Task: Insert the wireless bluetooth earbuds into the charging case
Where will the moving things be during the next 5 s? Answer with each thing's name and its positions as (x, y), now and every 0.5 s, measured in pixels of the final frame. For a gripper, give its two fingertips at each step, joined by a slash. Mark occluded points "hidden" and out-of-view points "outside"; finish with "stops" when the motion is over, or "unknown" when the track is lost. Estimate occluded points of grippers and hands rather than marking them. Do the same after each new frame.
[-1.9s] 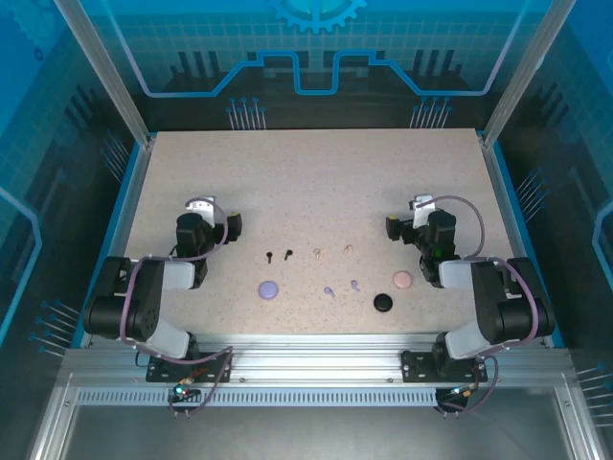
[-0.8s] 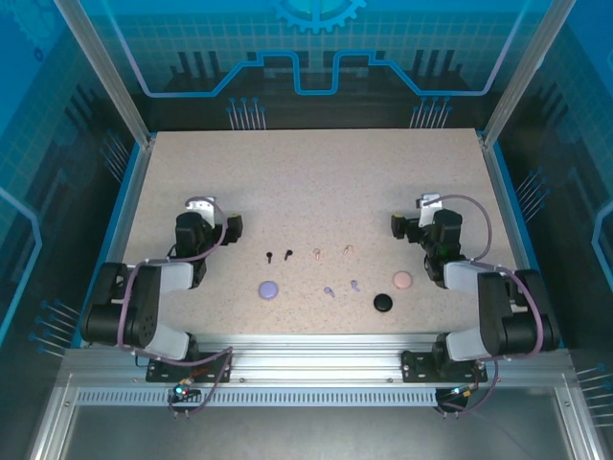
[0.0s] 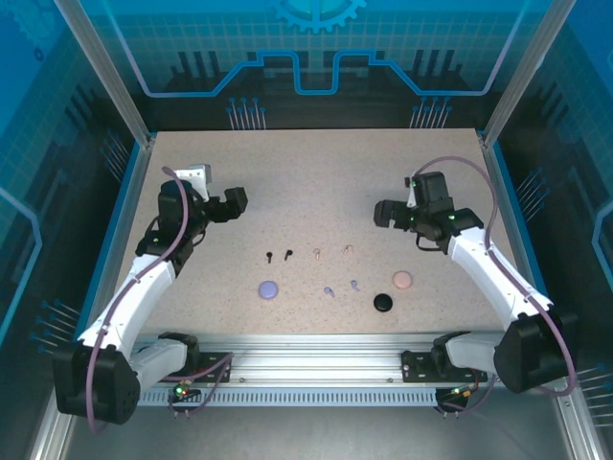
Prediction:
black round charging case: (383, 303) (383, 303) (383, 303) (383, 303) (383, 303) (383, 303) (383, 303) (383, 303) (383, 303) (383, 303) (365, 272)
robot's left gripper: (208, 193)/(240, 190) (218, 212)/(245, 199) (228, 228)/(255, 215) (250, 240)/(278, 230) (247, 230)/(275, 220) (240, 220)/(266, 206) (244, 224)/(269, 210) (245, 224)/(270, 209) (245, 224)/(270, 209) (247, 221)/(273, 207) (249, 223)/(274, 206)
robot's right gripper: (382, 212)/(415, 216) (339, 255)/(374, 257) (330, 269)/(366, 273) (372, 281)/(409, 291) (379, 289)/(415, 298) (374, 289)/(408, 297) (372, 299)/(399, 303) (371, 298)/(396, 302) (373, 301)/(396, 304) (374, 301)/(392, 303) (380, 300)/(395, 303)

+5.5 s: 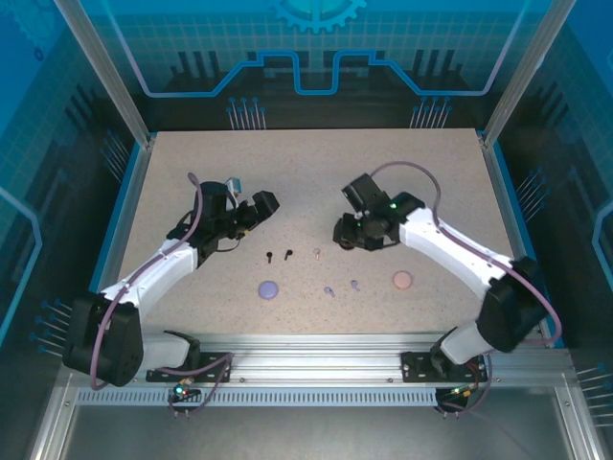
black round charging case: (347, 241) (326, 212) (315, 197) (313, 195) (312, 195) (313, 195) (310, 194) (296, 187) (289, 183) stops
robot's left gripper: (256, 219)/(277, 203) (274, 211)/(292, 199) (292, 218)/(307, 209) (302, 207)/(311, 201) (306, 200)/(313, 196) (309, 199)/(313, 197) (310, 200)/(313, 198) (292, 189)/(295, 187) (286, 186)/(288, 184) stops
robot's right gripper: (341, 238)/(355, 241) (316, 200)/(327, 209) (311, 189)/(319, 201) (310, 189)/(318, 201) (308, 191)/(316, 203) (309, 191)/(317, 203) (304, 180)/(320, 204) (328, 171)/(348, 188) (306, 182)/(321, 191) (297, 181)/(311, 188) (303, 184)/(315, 192)

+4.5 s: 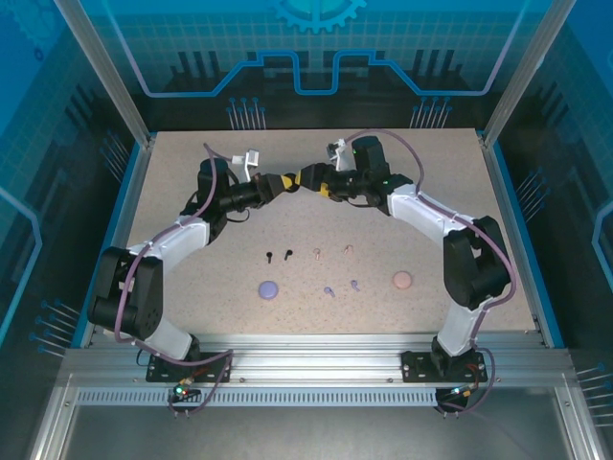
black round charging case: (290, 183) (291, 182) (293, 184) (299, 182) (305, 181) (306, 182) (306, 182) (305, 182) (307, 176) (309, 169) (312, 170)
robot's left gripper: (287, 185)/(289, 183) (288, 185)/(291, 183) (290, 184)/(292, 183) (298, 182)/(299, 181) (302, 182)/(303, 181) (303, 184)/(304, 182) (303, 183)/(304, 182) (303, 184)/(304, 183) (301, 183)/(304, 180) (287, 185)/(299, 177) (284, 173)/(297, 171)
robot's right gripper: (297, 181)/(311, 188) (303, 184)/(315, 192) (310, 195)/(321, 202) (321, 185)/(327, 188) (314, 179)/(319, 181) (312, 182)/(316, 184) (312, 184)/(315, 185) (311, 188)/(313, 188) (309, 185)/(310, 185) (316, 173)/(316, 173) (324, 175)/(324, 175)

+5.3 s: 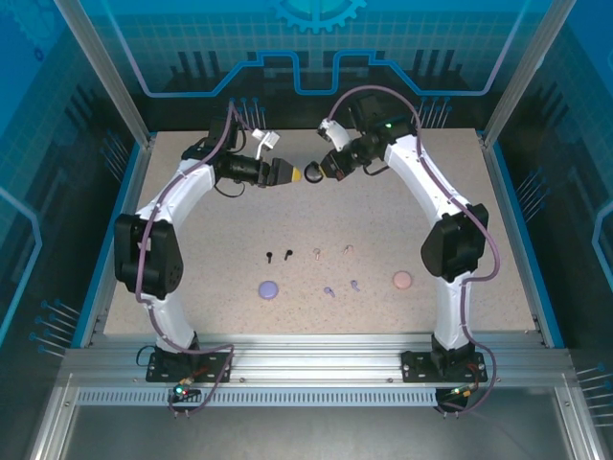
black round charging case: (313, 172) (309, 172) (305, 178) (301, 184) (299, 186) (299, 186) (300, 186) (298, 195) (279, 191) (261, 183) (244, 176)
robot's left gripper: (289, 180)/(299, 178) (291, 180)/(299, 178) (291, 182)/(298, 180) (293, 187)/(299, 184) (296, 189)/(299, 187) (297, 191)/(299, 190) (298, 191)/(299, 191) (297, 203)/(299, 202) (279, 197)/(282, 197) (244, 190)/(250, 190) (233, 175)/(239, 174)
robot's right gripper: (322, 172)/(322, 172) (317, 170)/(317, 170) (317, 174)/(317, 174) (307, 183)/(308, 183) (305, 184)/(305, 184) (305, 184)/(305, 184) (306, 184)/(306, 184) (309, 175)/(320, 167) (322, 181)/(339, 177) (304, 218)/(323, 219) (280, 236)/(302, 240)

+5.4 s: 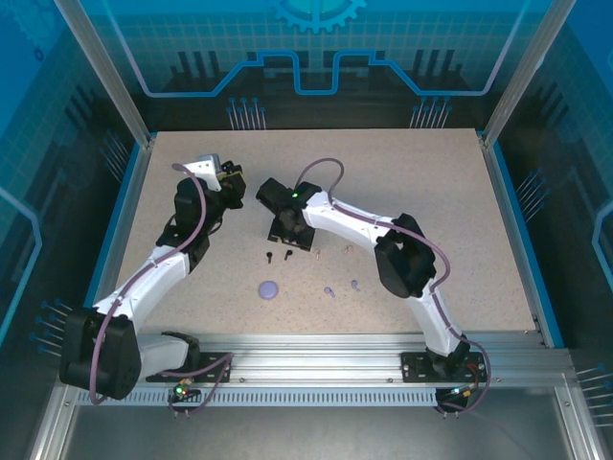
black round charging case: (231, 171) (230, 170) (230, 169) (229, 169) (228, 169) (228, 169) (228, 169) (228, 169) (233, 174) (250, 175) (266, 173)
black earbud: (288, 255) (288, 255) (288, 255) (288, 256) (288, 256) (288, 256) (288, 256) (289, 256) (289, 236) (306, 188) (314, 166)
robot's left gripper: (233, 175)/(239, 174) (233, 175)/(239, 174) (232, 174)/(238, 173) (231, 174)/(237, 174) (231, 174)/(236, 173) (230, 174)/(236, 173) (231, 174)/(236, 173) (230, 174)/(236, 173) (232, 179)/(237, 179) (246, 178)/(251, 179) (281, 176)/(286, 180)
robot's right gripper: (280, 239)/(300, 245) (284, 248)/(301, 253) (285, 251)/(299, 255) (287, 253)/(296, 255) (284, 254)/(294, 255) (286, 253)/(294, 255) (286, 253)/(295, 255) (289, 254)/(293, 255) (284, 239)/(289, 240) (309, 180)/(315, 181) (310, 147)/(316, 147)

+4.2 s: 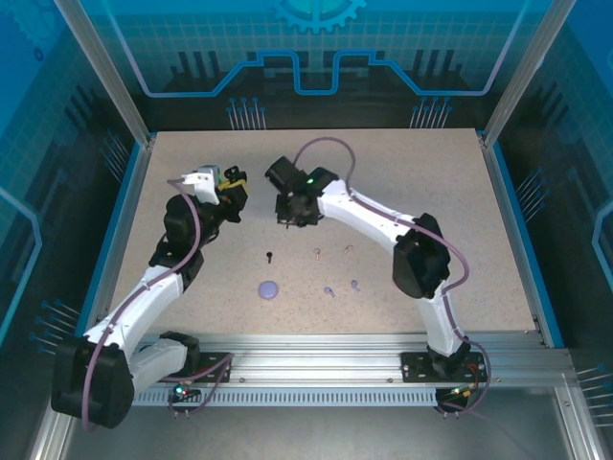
black round charging case: (236, 176) (260, 174) (271, 173) (282, 171) (293, 170) (292, 169) (292, 169) (291, 170) (278, 163) (241, 146) (226, 143)
black earbud: (288, 222) (318, 166) (311, 167) (304, 168) (297, 169) (296, 168) (295, 170) (295, 172) (282, 165) (245, 147) (230, 144)
robot's left gripper: (237, 182)/(243, 182) (260, 180)/(265, 182) (287, 173)/(292, 177) (293, 174)/(297, 179) (294, 175)/(299, 180) (293, 174)/(297, 179) (292, 174)/(297, 179) (292, 174)/(297, 179) (284, 171)/(289, 176) (240, 151)/(247, 153) (223, 149)/(230, 150)
robot's right gripper: (288, 219)/(293, 219) (318, 160)/(323, 161) (312, 147)/(316, 146) (305, 159)/(310, 157) (300, 160)/(305, 159) (298, 159)/(302, 158) (295, 165)/(299, 164) (289, 162)/(310, 155) (328, 145)/(352, 149) (292, 225)/(314, 227) (265, 246)/(285, 244)

